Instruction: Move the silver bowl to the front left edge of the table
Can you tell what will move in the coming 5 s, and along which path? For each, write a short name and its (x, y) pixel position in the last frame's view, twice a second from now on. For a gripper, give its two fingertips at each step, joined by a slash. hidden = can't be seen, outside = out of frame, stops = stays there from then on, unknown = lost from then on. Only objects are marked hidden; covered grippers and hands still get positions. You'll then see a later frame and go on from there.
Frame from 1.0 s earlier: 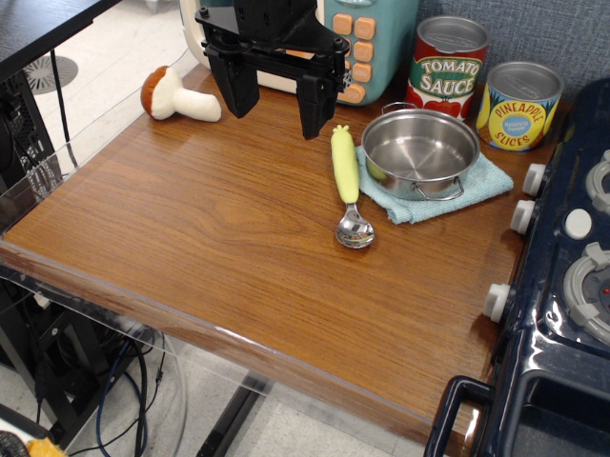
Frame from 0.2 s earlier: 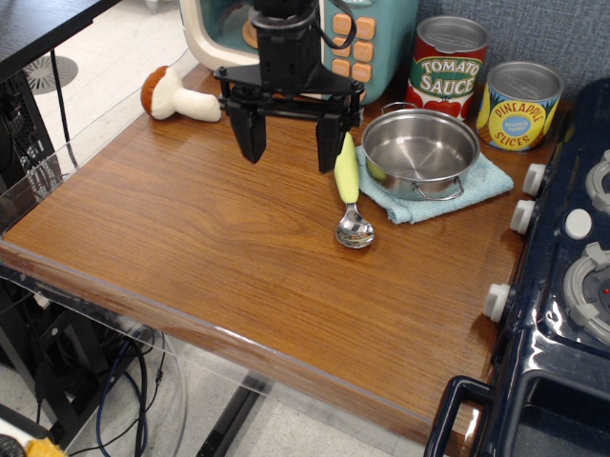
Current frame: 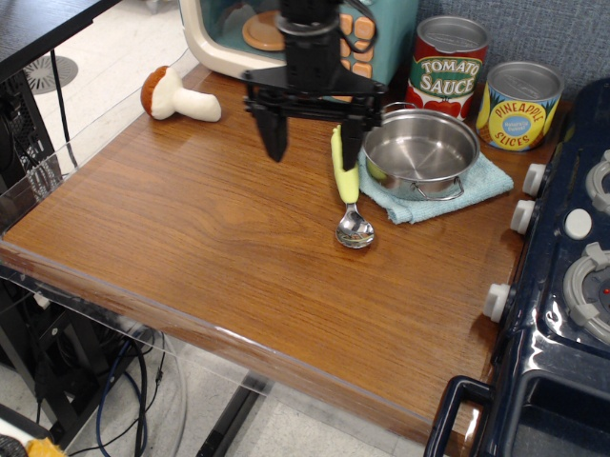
silver bowl with handles: (419, 154) (419, 154) (419, 154) (420, 154) (436, 159) (423, 145) (383, 103) (227, 78) (125, 118) (110, 167) (114, 196)
black robot gripper: (276, 160)/(348, 169) (319, 153)/(390, 158) (336, 158)/(405, 160) (351, 164)/(392, 166) (370, 169)/(387, 167) (356, 149)/(373, 148) (313, 109)/(328, 108) (158, 86)/(172, 83) (63, 129)/(76, 125) (49, 174)/(63, 171) (51, 201)/(66, 199)

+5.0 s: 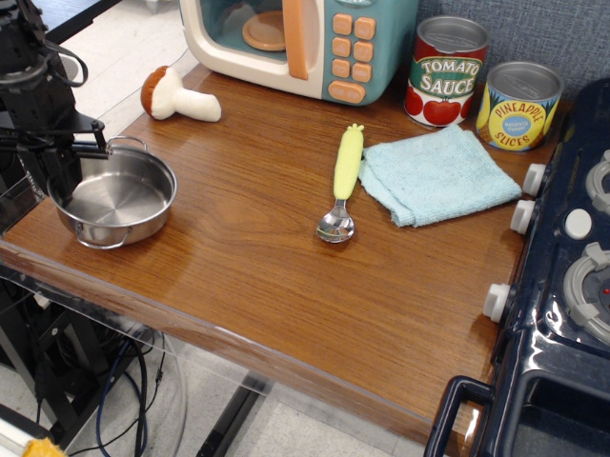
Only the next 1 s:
black robot gripper: (51, 201)/(66, 199) (47, 202)/(80, 205) (31, 200)/(97, 206)

